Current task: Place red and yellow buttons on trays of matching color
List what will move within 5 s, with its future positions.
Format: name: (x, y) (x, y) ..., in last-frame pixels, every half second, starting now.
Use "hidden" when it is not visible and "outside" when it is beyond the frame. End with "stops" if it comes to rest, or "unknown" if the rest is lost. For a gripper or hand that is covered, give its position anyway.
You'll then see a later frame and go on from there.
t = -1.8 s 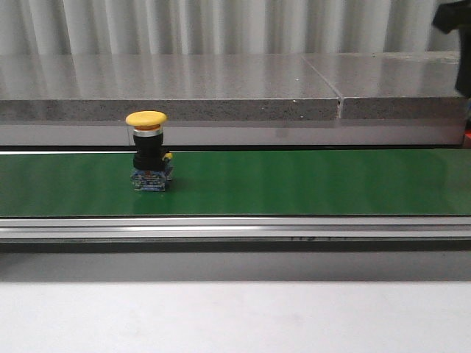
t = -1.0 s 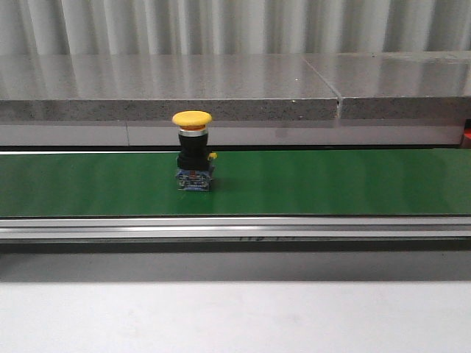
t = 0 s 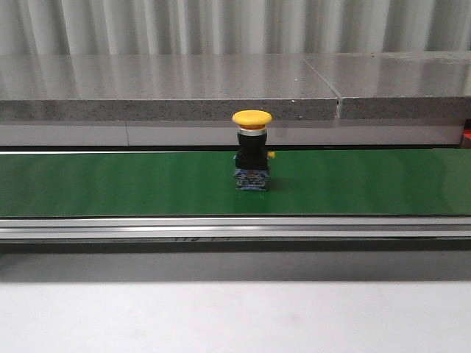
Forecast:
yellow mushroom push button: (252, 150) (282, 150) (308, 150) (340, 149) (371, 149) (402, 149) hidden hidden hidden hidden hidden

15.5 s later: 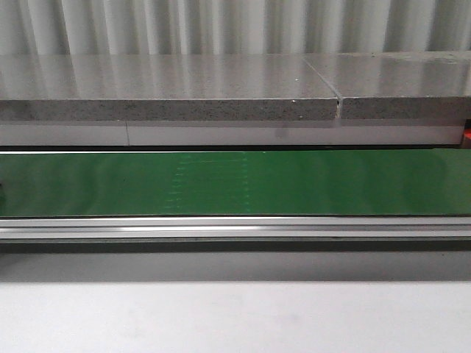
red mushroom push button: hidden (2, 155) (25, 153) (55, 153) (85, 152) (116, 152) (144, 152) (173, 152) (200, 152) (228, 151) (258, 151)

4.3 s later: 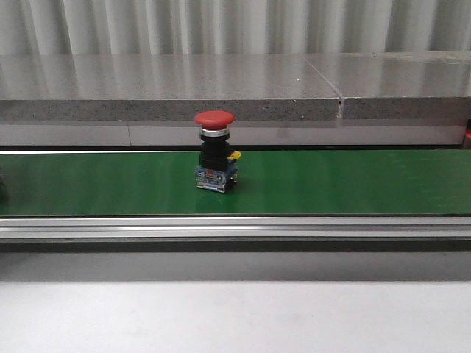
red mushroom push button: (216, 152) (246, 151) (276, 151) (306, 151) (335, 151) (364, 150) (392, 150) (421, 134) (451, 106) (468, 90) hidden
yellow mushroom push button: hidden hidden (36, 151) (59, 151) (87, 151) (115, 150) (142, 150) (170, 150) (199, 149) (228, 149) (255, 149)

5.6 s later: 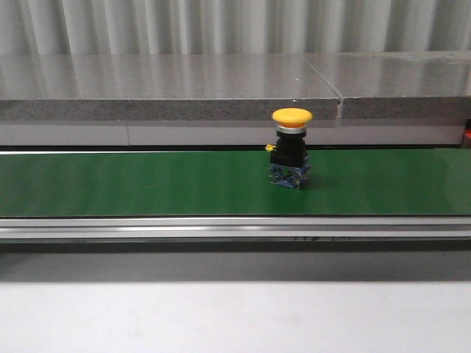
yellow mushroom push button: (290, 149) (318, 148) (346, 148) (375, 148) (404, 147) (433, 147) (460, 147) (470, 151) hidden hidden hidden

